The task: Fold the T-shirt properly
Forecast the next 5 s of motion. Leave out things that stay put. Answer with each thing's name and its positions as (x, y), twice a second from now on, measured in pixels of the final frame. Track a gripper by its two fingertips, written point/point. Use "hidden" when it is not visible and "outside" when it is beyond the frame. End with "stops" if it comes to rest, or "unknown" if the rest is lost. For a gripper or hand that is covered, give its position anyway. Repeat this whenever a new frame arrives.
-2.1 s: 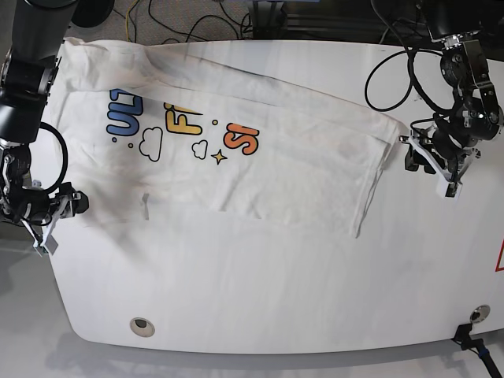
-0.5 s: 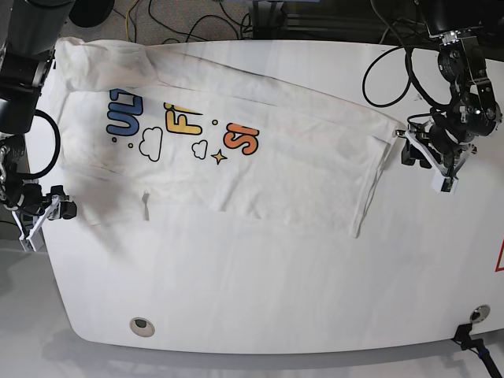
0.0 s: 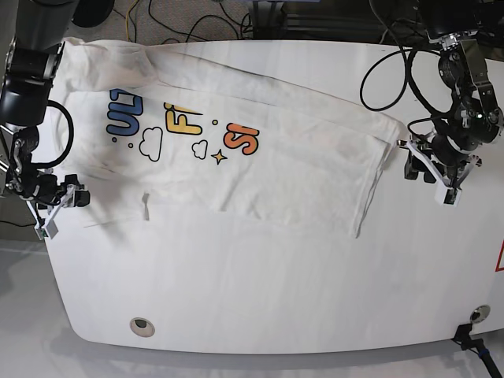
robot's left gripper: (424, 185)/(408, 182) (424, 187)/(408, 184) (428, 188)/(404, 183) (428, 188)/(404, 184) (429, 188)/(405, 184) (433, 196)/(408, 192) (433, 209)/(409, 208) (393, 216)/(372, 214) (359, 215)/(340, 214) (362, 213)/(342, 212) (375, 216)/(351, 210)
robot's right gripper: (89, 203)/(77, 204) (77, 208)/(65, 207) (71, 196)/(55, 193) (69, 175)/(53, 172) (75, 170)/(59, 166) (80, 171)/(67, 168) (76, 168)/(75, 168) (80, 170)/(79, 169) stops

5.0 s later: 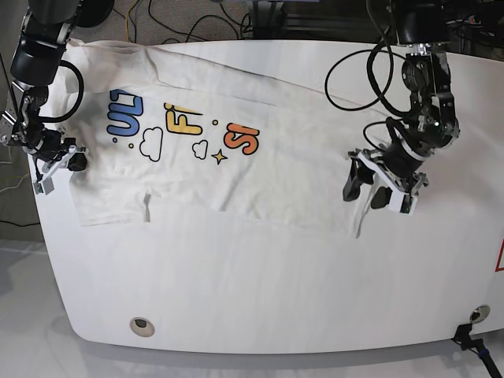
white printed T-shirt: (214, 141) (215, 141) (215, 142) (215, 142) (215, 142) (215, 142) (216, 142) (218, 137) (224, 132) (231, 128) (238, 125)
robot's left gripper: (375, 216)/(351, 210) (361, 179)/(337, 166) (348, 161)/(326, 148) (397, 154)/(373, 145) (424, 135)/(400, 129) (407, 139)/(385, 133) (398, 140)/(377, 134) (389, 128)/(388, 127) (391, 91)/(390, 90) (401, 81)/(400, 81) (413, 77)/(412, 76)
robot's right gripper: (83, 171)/(82, 171) (83, 173)/(81, 173) (83, 175)/(81, 174) (83, 174)/(81, 174) (83, 174)/(82, 174) (84, 174)/(83, 174) (84, 174)/(82, 174) (84, 174)/(83, 174) (94, 176)/(92, 175) (114, 185)/(112, 185) (113, 184)/(112, 184)

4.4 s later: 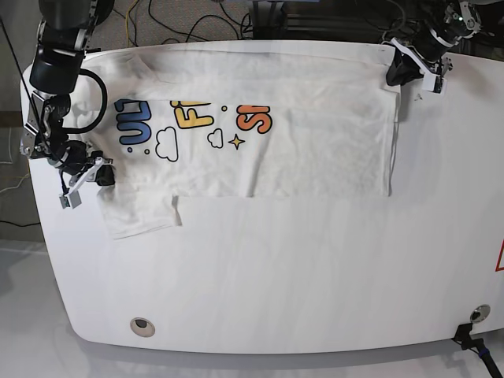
white printed T-shirt: (230, 128) (237, 126) (244, 123) (245, 123) (245, 123) (245, 123) (245, 123) (245, 123) (242, 125) (241, 126) (244, 116)
robot's left gripper: (398, 84)/(397, 84) (413, 77)/(412, 76) (436, 78)/(417, 71) (464, 133)/(442, 128) (433, 183)/(414, 180) (421, 188)/(403, 187) (406, 188)/(389, 186) (398, 186)/(397, 186) (399, 187)/(398, 187) (408, 193)/(407, 193) (418, 164)/(417, 164)
robot's right gripper: (113, 184)/(112, 184) (113, 184)/(112, 184) (113, 184)/(112, 184) (114, 184)/(112, 184) (115, 184)/(114, 184) (115, 182)/(113, 182) (114, 182)/(113, 182) (115, 182)/(113, 182) (115, 186)/(113, 186) (108, 194)/(107, 194) (96, 165)/(94, 166)

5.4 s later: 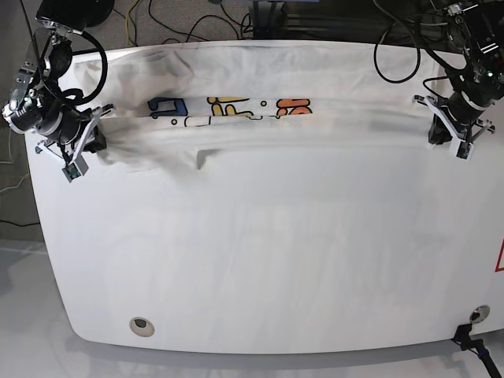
white printed T-shirt: (249, 101) (250, 92) (253, 86) (260, 89) (267, 92) (266, 95) (266, 98) (262, 135) (258, 155) stops
robot's left gripper: (433, 147)/(432, 147) (434, 122)/(433, 122) (456, 132)/(433, 122) (456, 171)/(431, 162) (426, 124)/(425, 124) (416, 95)/(415, 95) (415, 102)/(414, 102) (414, 141)/(413, 141) (403, 167)/(403, 167) (424, 189)/(418, 187) (439, 208)/(415, 205)
robot's right gripper: (103, 149)/(101, 150) (104, 122)/(102, 122) (113, 108)/(87, 117) (125, 135)/(103, 144) (136, 125)/(136, 125) (144, 101)/(144, 101) (139, 95)/(139, 95) (138, 133)/(138, 133) (124, 158)/(124, 158) (124, 158)/(124, 158) (134, 158)/(134, 158)

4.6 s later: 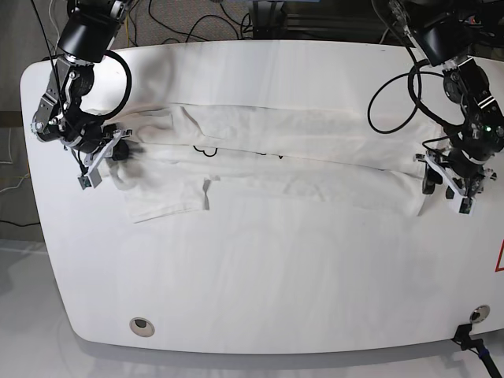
white printed T-shirt: (257, 158) (259, 158) (260, 158) (261, 158) (264, 156) (270, 151) (272, 143) (277, 155) (276, 150) stops
robot's left gripper: (438, 196)/(423, 193) (435, 210)/(411, 208) (432, 205)/(410, 205) (423, 210)/(402, 211) (423, 211)/(420, 212) (442, 197)/(442, 197) (444, 165)/(443, 165) (459, 209)/(458, 209) (447, 188)/(446, 188) (464, 206)/(435, 199) (444, 184)/(417, 182)
robot's right gripper: (124, 158)/(124, 158) (134, 158)/(134, 158) (134, 158)/(134, 158) (134, 156)/(134, 156) (134, 156)/(134, 156) (139, 159)/(139, 159) stops

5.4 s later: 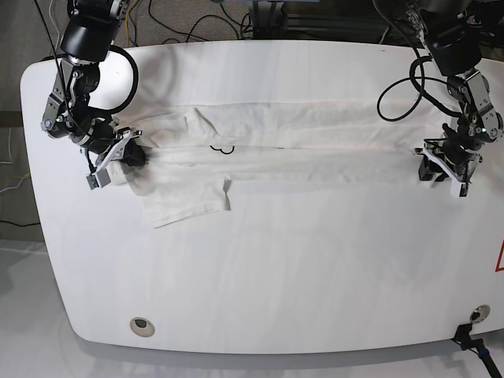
robot's left gripper: (439, 185)/(418, 183) (444, 215)/(444, 215) (437, 217)/(436, 217) (439, 167)/(438, 166) (455, 170)/(454, 170) (470, 172)/(453, 169) (484, 203)/(462, 200) (445, 170)/(425, 166) (441, 163)/(422, 160) (459, 200)/(438, 195) (450, 203)/(427, 195)
robot's right gripper: (141, 159)/(141, 159) (142, 159)/(142, 159) (144, 160)/(144, 160) (144, 160)/(144, 160) (144, 159)/(144, 159) (145, 159)/(145, 159) (145, 159)/(145, 159) (148, 159)/(148, 159) (150, 160)/(150, 160) (145, 163)/(145, 163) (141, 196)/(141, 196)

